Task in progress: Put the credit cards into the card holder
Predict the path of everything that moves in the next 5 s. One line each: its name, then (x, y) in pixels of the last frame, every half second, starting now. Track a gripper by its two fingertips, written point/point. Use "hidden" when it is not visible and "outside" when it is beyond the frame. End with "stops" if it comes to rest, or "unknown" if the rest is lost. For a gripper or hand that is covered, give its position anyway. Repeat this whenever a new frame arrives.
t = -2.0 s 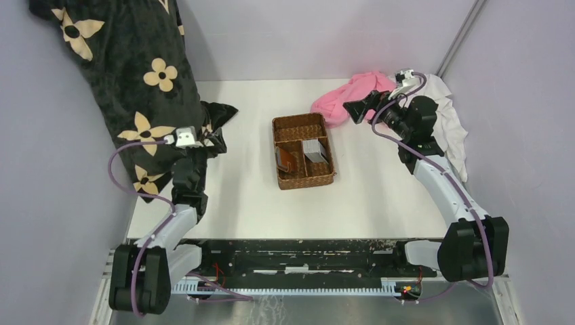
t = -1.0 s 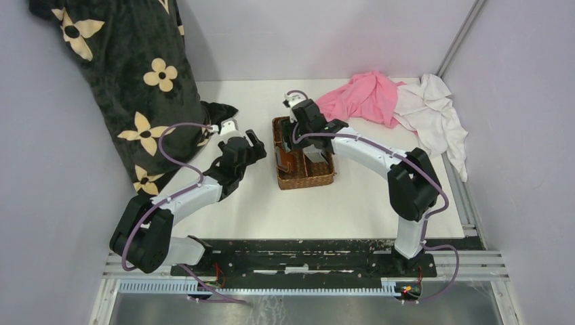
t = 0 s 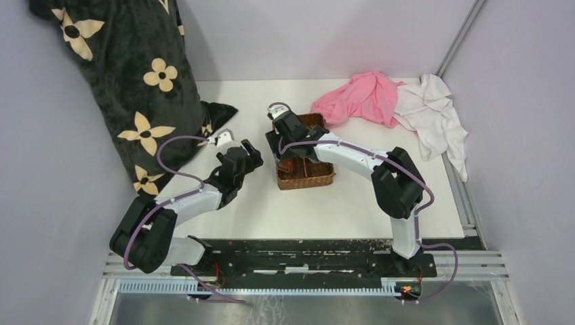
brown leather card holder: (286, 160) (289, 161) (292, 159) hidden hidden hidden (274, 205) (268, 203) (261, 206) stops
robot's left gripper: (243, 159)/(258, 151) (244, 159)/(259, 152) (245, 159)/(259, 151) (242, 151)/(257, 144) (235, 160)/(246, 153) (226, 178)/(236, 169) (221, 179)/(229, 171) (227, 175)/(234, 170) (234, 178)/(242, 172) (236, 179)/(242, 175) (238, 190)/(241, 189)
robot's right gripper: (276, 155)/(289, 149) (283, 154)/(284, 153) (291, 149)/(291, 149) (296, 139)/(296, 139) (287, 169)/(287, 169) (281, 198)/(281, 198) (273, 196)/(273, 196) (265, 194)/(265, 194) (269, 185)/(275, 183) (275, 180)/(283, 176) (303, 187)/(306, 186)

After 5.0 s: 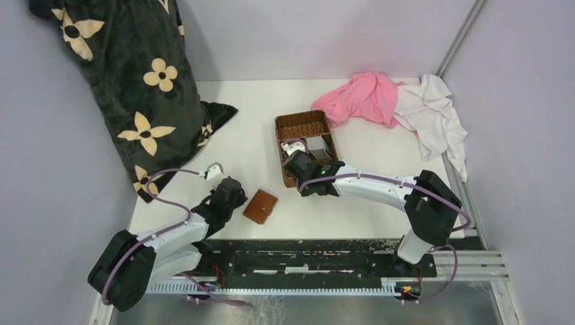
brown leather card holder: (261, 207) (263, 208) (274, 211) (284, 213) (287, 215) (287, 215) (287, 215) (287, 215) (290, 212) (295, 209) (300, 206)
stack of grey cards: (318, 148) (317, 144) (315, 141) stops
robot's left gripper: (239, 191)/(242, 190) (249, 200)/(250, 199) (255, 209)/(256, 208) (268, 218)/(269, 217) (271, 215)/(271, 215) (268, 217)/(269, 216) (268, 216)/(272, 214) (271, 215)/(276, 213) (275, 213)/(282, 210) (283, 209)/(288, 206) (290, 206)/(291, 206)
robot's right gripper: (305, 186)/(307, 185) (311, 177)/(313, 176) (304, 167)/(306, 166) (298, 186)/(307, 182) (296, 201)/(305, 195) (288, 207)/(297, 200) (284, 212)/(293, 204) (286, 211)/(294, 204) (291, 206)/(294, 203) (301, 202)/(301, 202) (312, 199)/(312, 199)

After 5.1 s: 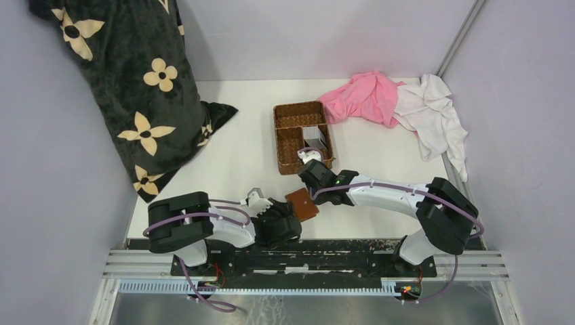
brown leather card holder: (302, 205) (298, 195) stops
robot's left gripper: (288, 205)/(289, 204) (284, 194)/(285, 193) (279, 193)/(287, 189) (268, 198)/(279, 195) (264, 193)/(277, 189) (260, 189)/(274, 184) (260, 182)/(274, 177) (267, 176)/(280, 171) stops
robot's right gripper: (316, 196)/(316, 196) (326, 188)/(326, 188) (333, 186)/(339, 185) (314, 139)/(325, 137) (316, 132)/(326, 131) (315, 133)/(324, 134) (314, 132)/(322, 133) (316, 132)/(320, 133) (313, 133)/(315, 133) stops

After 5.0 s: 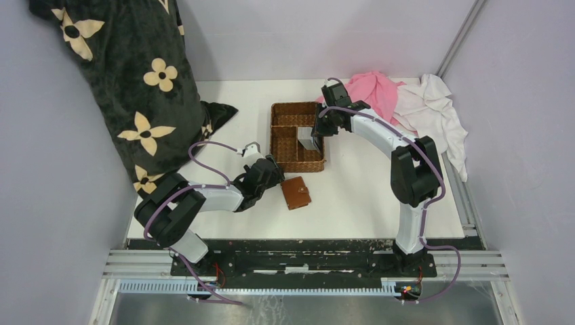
pale silver credit card: (316, 139) (320, 155) (323, 170) (326, 185) (316, 203) (310, 208) (309, 206) (305, 199) (298, 191) stops
robot's left gripper: (269, 174)/(281, 170) (270, 175)/(282, 170) (269, 168)/(281, 164) (278, 170)/(288, 173) (294, 186)/(301, 193) (303, 194)/(305, 202) (306, 206)/(306, 206) (305, 194)/(305, 194) (298, 190)/(298, 190) (303, 189)/(303, 189) (303, 188)/(303, 188)
robot's right gripper: (313, 134)/(316, 134) (317, 134)/(317, 134) (321, 130)/(321, 130) (331, 178)/(331, 178) (321, 194)/(321, 194) (316, 199)/(316, 199) (312, 195)/(312, 195) (315, 188)/(323, 186) (312, 188)/(319, 188) (307, 183)/(313, 183) (306, 183)/(311, 183)

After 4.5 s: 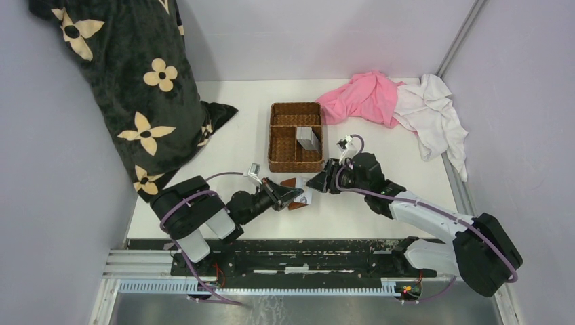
pale silver credit card: (303, 191) (303, 189) (302, 189) (299, 189) (298, 189) (300, 188) (307, 189) (310, 187) (313, 186) (313, 184) (310, 181)
robot's left gripper: (303, 189)/(303, 189) (303, 188)/(303, 188) (302, 188)/(302, 188) (296, 197)/(298, 192) (287, 201)/(289, 197) stops
robot's right gripper: (307, 183)/(313, 183) (306, 183)/(311, 183) (306, 183)/(306, 183) (300, 184)/(300, 184) (298, 177)/(298, 177) (299, 183)/(299, 183) (307, 181)/(307, 181) (310, 179)/(310, 179) stops

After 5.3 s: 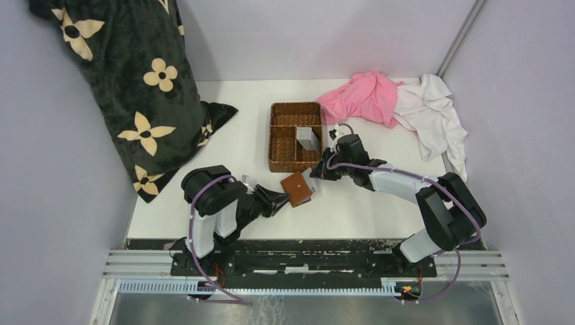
brown leather card holder: (296, 189) (296, 189) (291, 188) (287, 186) (284, 184) (281, 184) (281, 185) (283, 185) stops
pale silver credit card: (309, 180) (307, 183) (302, 185) (299, 184) (297, 183) (293, 179) (293, 179) (295, 181) stops
robot's left gripper: (287, 200)/(289, 196) (287, 199)/(288, 196) (282, 198)/(284, 193) (279, 196)/(281, 191) (274, 192)/(275, 188) (266, 188)/(267, 186) (269, 190)/(269, 190) (271, 191)/(271, 191) stops
robot's right gripper: (311, 175)/(311, 175) (309, 179)/(309, 179) (303, 180)/(303, 180) (300, 179)/(300, 179) (299, 178)/(299, 178) (295, 174)/(295, 174) (292, 173)/(292, 173) (298, 175)/(298, 175) stops

